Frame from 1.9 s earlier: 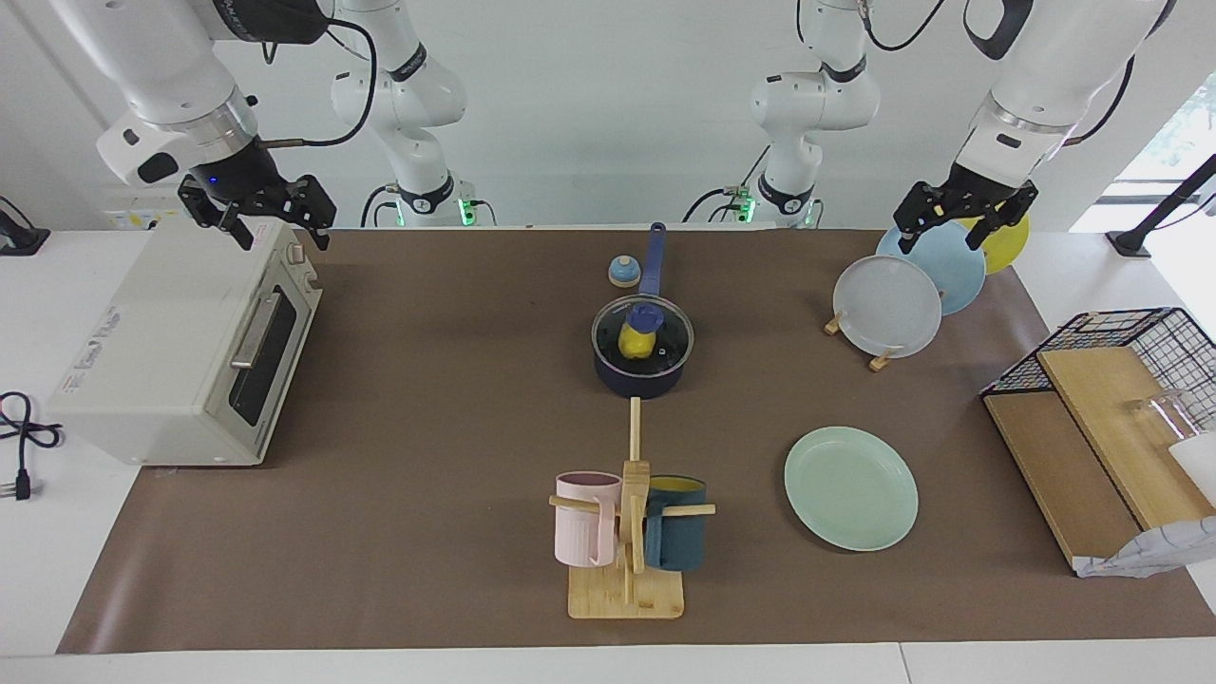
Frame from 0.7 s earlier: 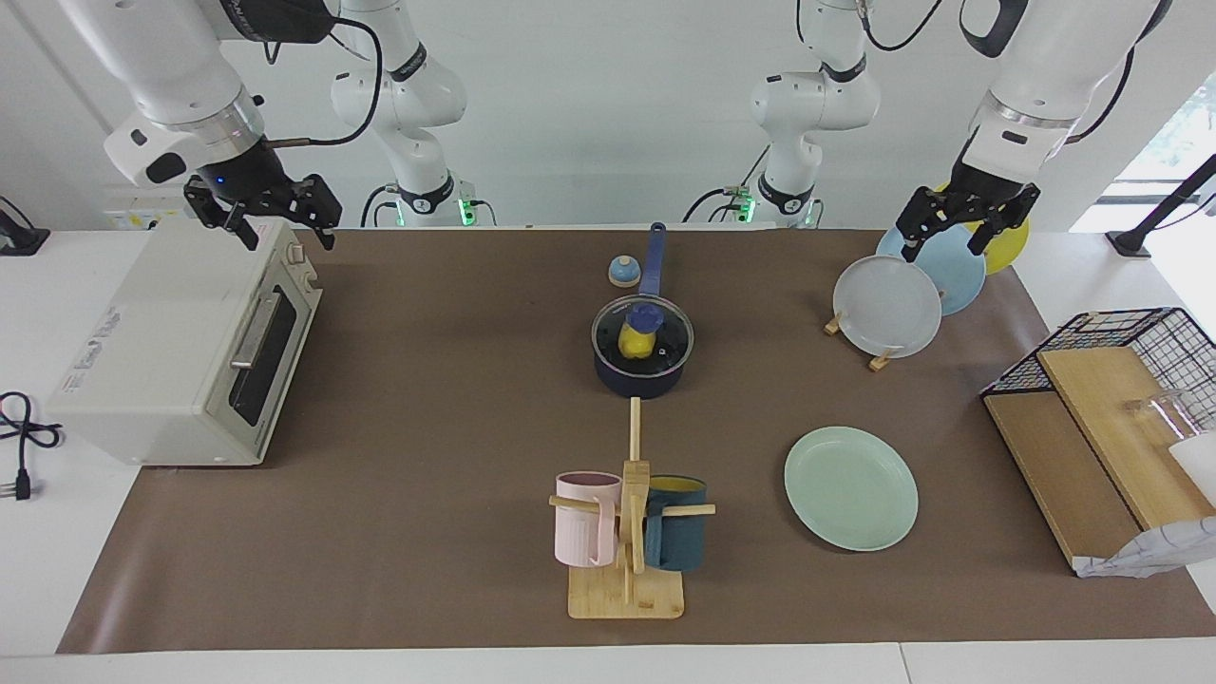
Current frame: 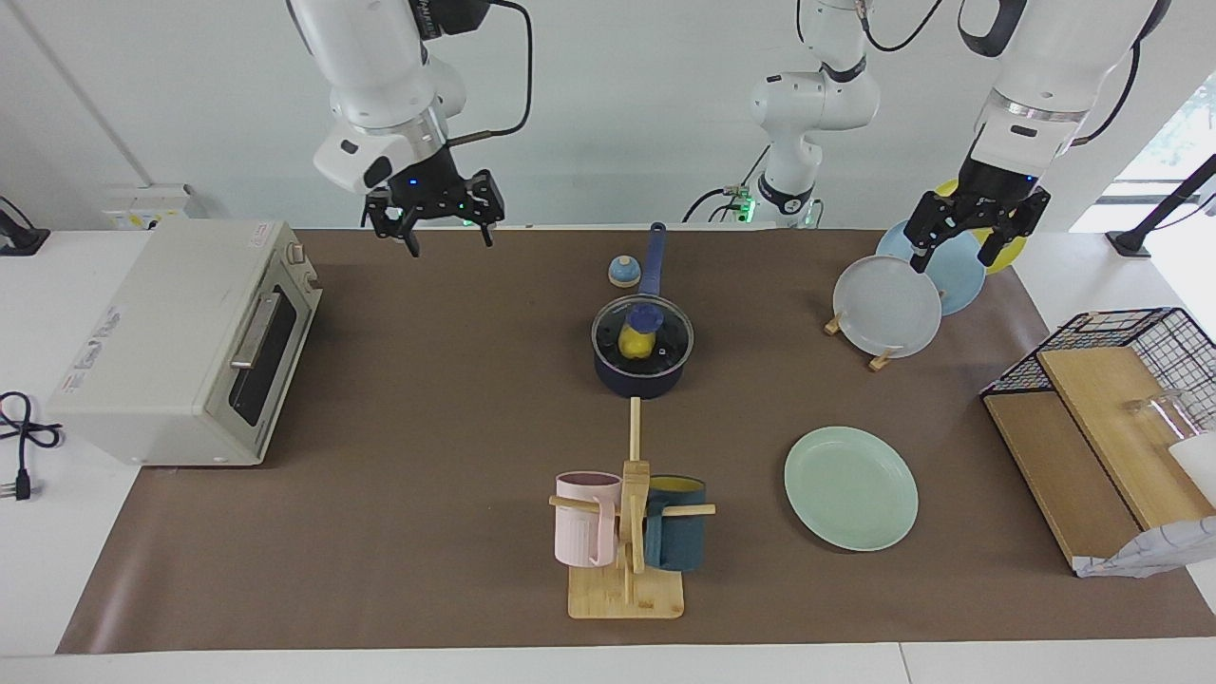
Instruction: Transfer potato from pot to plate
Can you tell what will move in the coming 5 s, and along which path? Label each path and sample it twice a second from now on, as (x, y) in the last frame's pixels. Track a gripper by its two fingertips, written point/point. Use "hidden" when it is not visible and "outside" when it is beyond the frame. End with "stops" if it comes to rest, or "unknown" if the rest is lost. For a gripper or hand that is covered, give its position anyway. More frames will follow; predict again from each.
glass lid with blue knob: (642, 336) (642, 336) (642, 336) (642, 336) (642, 336) (642, 336) (642, 336) (644, 335) (589, 351) (526, 370) (398, 403)
robot's left gripper: (923, 267)/(985, 261) (938, 273)/(953, 271) (936, 273)/(953, 271) (919, 268)/(980, 261) (919, 268)/(980, 261) (916, 265)/(981, 263) (918, 254)/(989, 267) (921, 266)/(986, 265) (914, 270)/(977, 266) (800, 271)/(860, 268) (656, 294)/(709, 294)
robot's right gripper: (415, 252)/(482, 243) (569, 280)/(630, 271) (615, 327)/(670, 319) (622, 342)/(674, 333) (623, 338)/(674, 328) (622, 336)/(671, 327) (628, 336)/(663, 329) (629, 335)/(663, 328) (590, 331)/(629, 326) (445, 384)/(486, 374) (368, 410)/(407, 398)

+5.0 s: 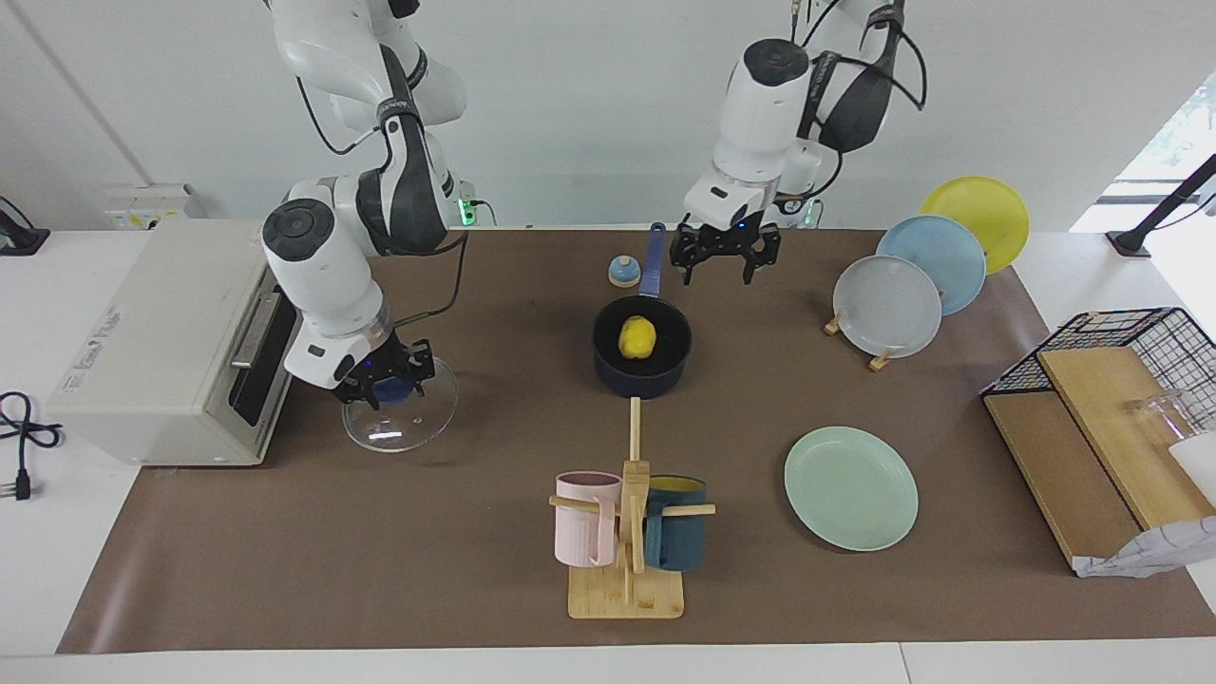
yellow potato: (636, 338) (636, 338) (636, 338) (636, 338) (636, 338) (638, 339) (640, 340) (651, 338) (762, 374) (844, 426) (851, 477)
robot's left gripper: (661, 292)/(714, 291) (623, 325)/(672, 324) (620, 337)/(668, 336) (618, 341)/(666, 339) (617, 344)/(663, 341) (623, 347)/(652, 346) (624, 347)/(653, 345) (637, 333)/(669, 330) (779, 366)/(814, 362) (843, 454)/(876, 450) (841, 493)/(872, 490)
robot's right gripper: (370, 409)/(409, 397) (357, 403)/(393, 392) (335, 384)/(392, 367) (308, 300)/(376, 288) (277, 264)/(347, 256) (271, 264)/(341, 257) (268, 264)/(340, 257) (258, 260)/(329, 255) stops

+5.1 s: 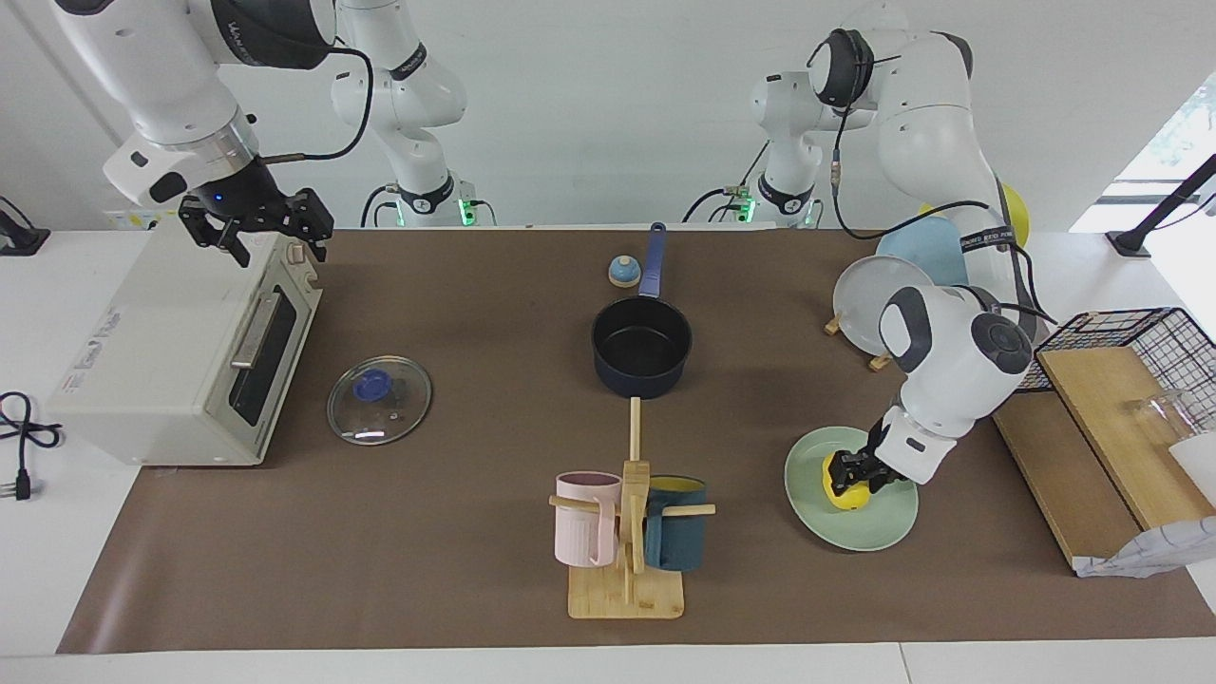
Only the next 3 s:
robot's left gripper: (839, 492)/(870, 490) (848, 486)/(901, 484) (916, 392)/(977, 389) (900, 296)/(959, 294) (887, 270)/(947, 269) (890, 264)/(952, 262) (890, 275)/(951, 273)

